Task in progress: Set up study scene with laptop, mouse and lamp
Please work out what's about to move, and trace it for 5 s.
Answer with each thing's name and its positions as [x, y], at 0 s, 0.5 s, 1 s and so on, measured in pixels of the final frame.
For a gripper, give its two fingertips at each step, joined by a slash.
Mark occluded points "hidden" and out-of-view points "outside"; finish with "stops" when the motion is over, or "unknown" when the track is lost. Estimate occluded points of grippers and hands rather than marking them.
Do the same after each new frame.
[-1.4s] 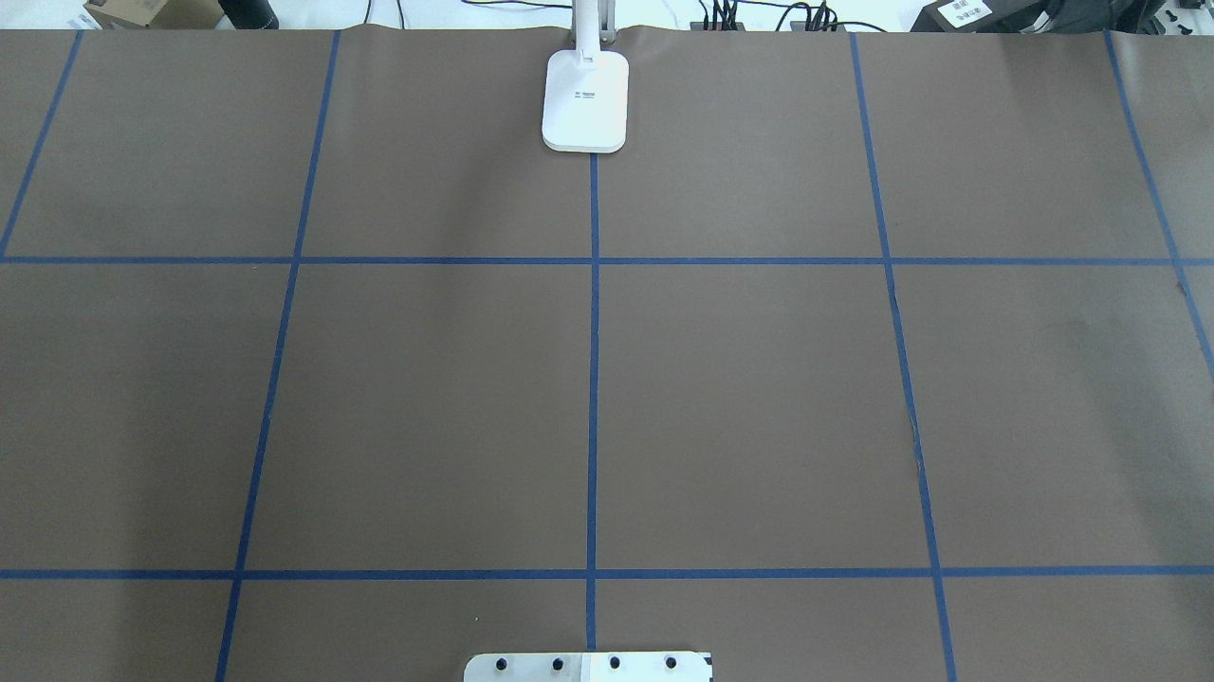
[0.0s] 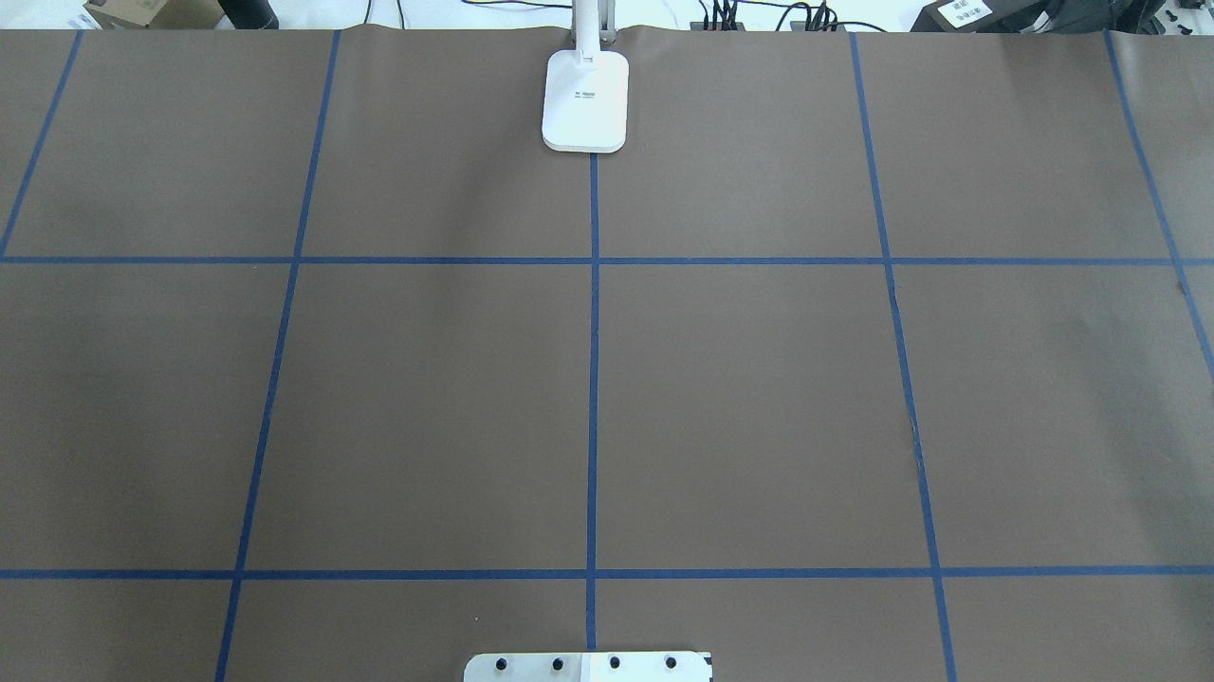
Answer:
open grey laptop: hidden hidden hidden hidden hidden hidden hidden [35, 331] [125, 296] [212, 315] [280, 365]
robot's left gripper: outside outside outside outside outside outside outside outside outside [108, 167]/[110, 163] [210, 212]/[212, 208]

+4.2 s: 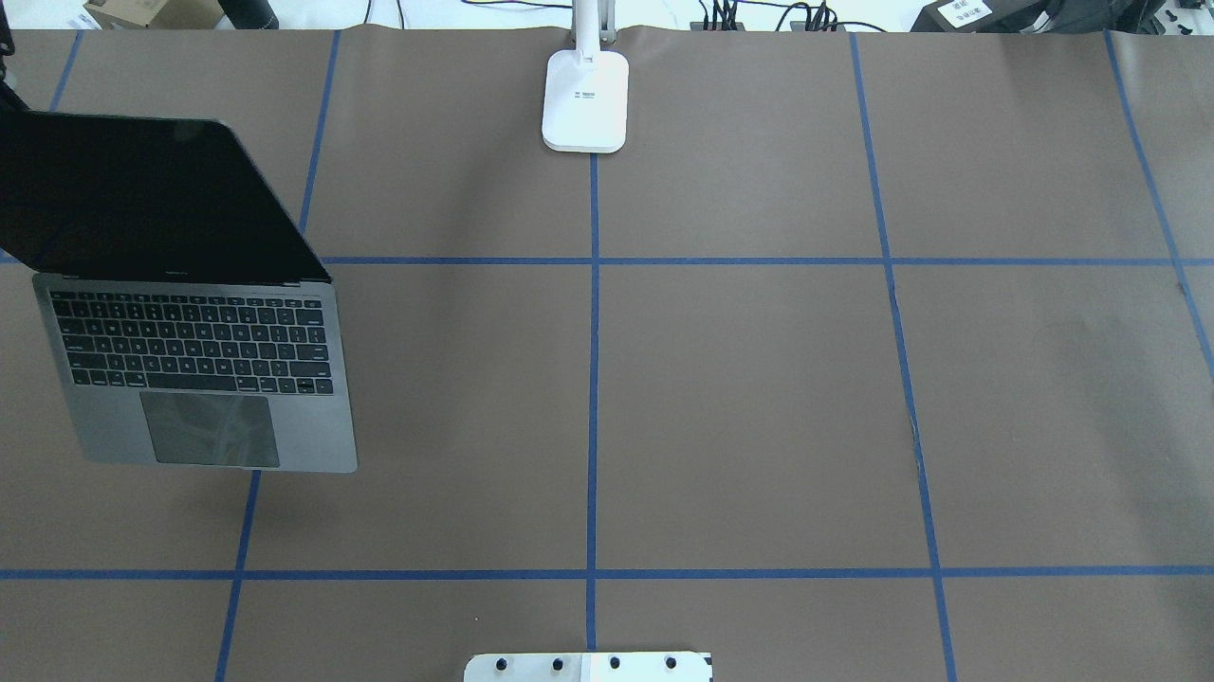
open grey laptop: [174, 288] [243, 338] [311, 388] [370, 426] [387, 414] [398, 404] [403, 385] [408, 365] [414, 342] [418, 322] [417, 318]
robot's left gripper: [27, 136]/[30, 132] [161, 191]/[163, 187] [246, 240]/[248, 236] [303, 290]/[305, 286] [324, 280]/[326, 276] [343, 266]/[344, 262] [363, 249]/[364, 246] [377, 226]/[378, 223] [381, 201]/[382, 197] [385, 184]/[386, 181] [384, 182]/[384, 178]

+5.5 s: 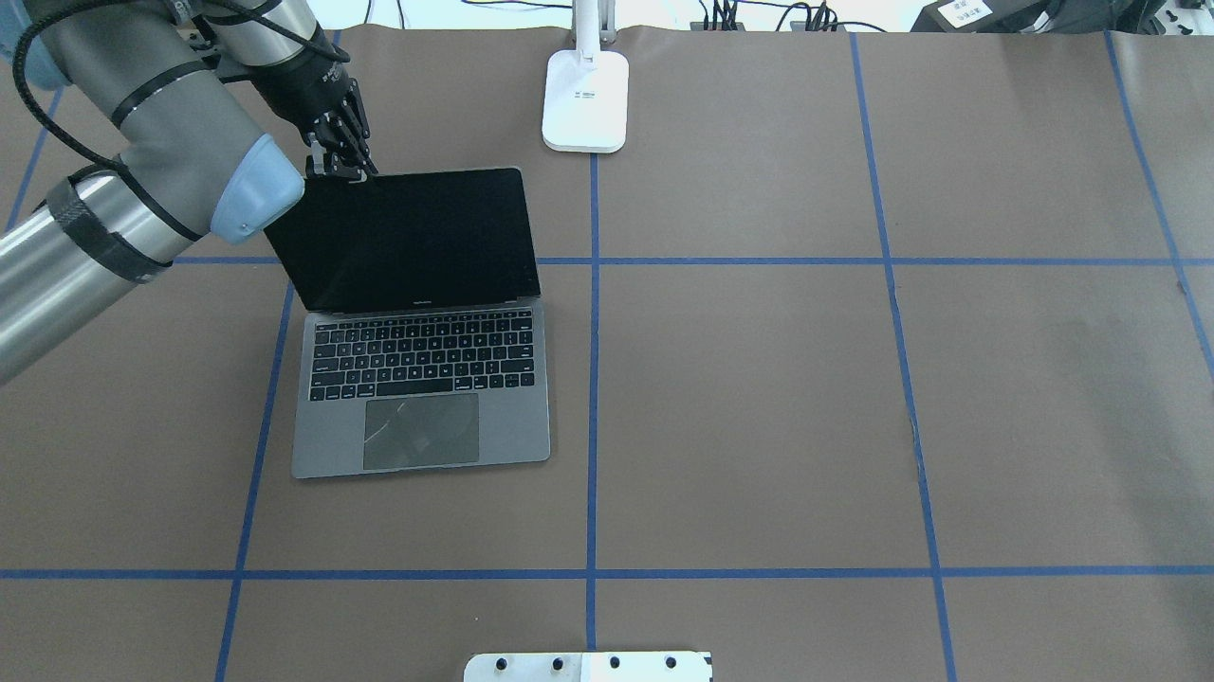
robot's left gripper: [372, 190]/[373, 187] [368, 204]/[372, 184] [361, 214]/[376, 148] [329, 188]/[353, 115] [284, 191]/[327, 119] [255, 195]/[313, 129] [182, 240]/[255, 183] [161, 247]/[239, 196] [119, 270]/[206, 239] [42, 317]/[134, 307] [19, 334]/[112, 325]

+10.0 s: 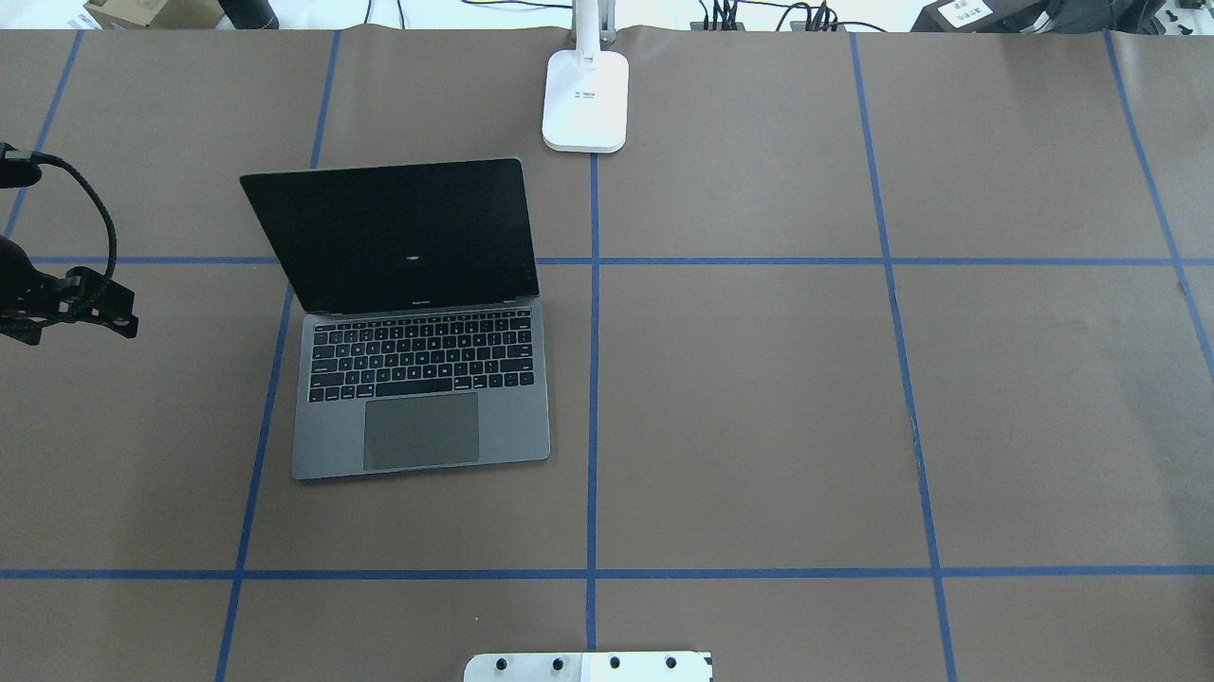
black mouse pad: hidden hidden hidden [1096, 438] [951, 450] [858, 428] [809, 410] [775, 400] [750, 395] [742, 396] [720, 396]
robot's right gripper: outside outside outside [1125, 408]/[1125, 408] [959, 414]/[959, 414] [858, 395]/[858, 395] [801, 362]/[801, 362] [745, 352]/[745, 352] [709, 349]/[709, 349] [697, 349]/[697, 349] [679, 345]/[680, 345]

